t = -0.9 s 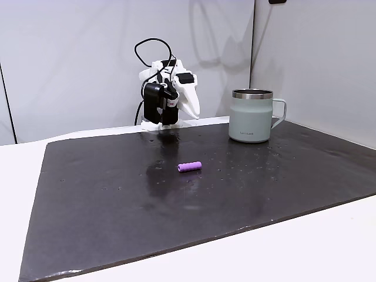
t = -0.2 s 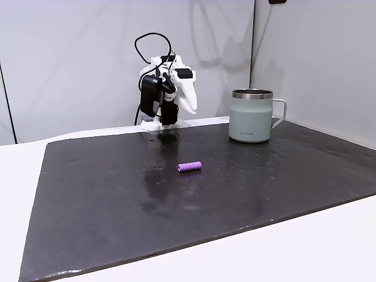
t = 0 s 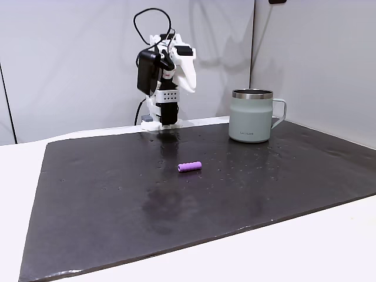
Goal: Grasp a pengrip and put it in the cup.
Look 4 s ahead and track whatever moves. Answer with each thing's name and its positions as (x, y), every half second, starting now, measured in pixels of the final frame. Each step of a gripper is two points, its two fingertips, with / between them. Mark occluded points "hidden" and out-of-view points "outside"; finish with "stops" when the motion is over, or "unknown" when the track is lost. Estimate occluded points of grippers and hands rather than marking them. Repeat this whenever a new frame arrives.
purple pen grip: (189, 167) (189, 167) (189, 167) (189, 167) (189, 167) (187, 163) (193, 106) (220, 62) (242, 60)
white robot gripper: (194, 92)/(191, 92) (194, 61)/(190, 74) (194, 107)/(187, 114) (192, 162)/(185, 156) (185, 172)/(180, 163) (183, 166)/(181, 162) (188, 107)/(186, 105) (217, 62)/(212, 63) (243, 61)/(237, 63)

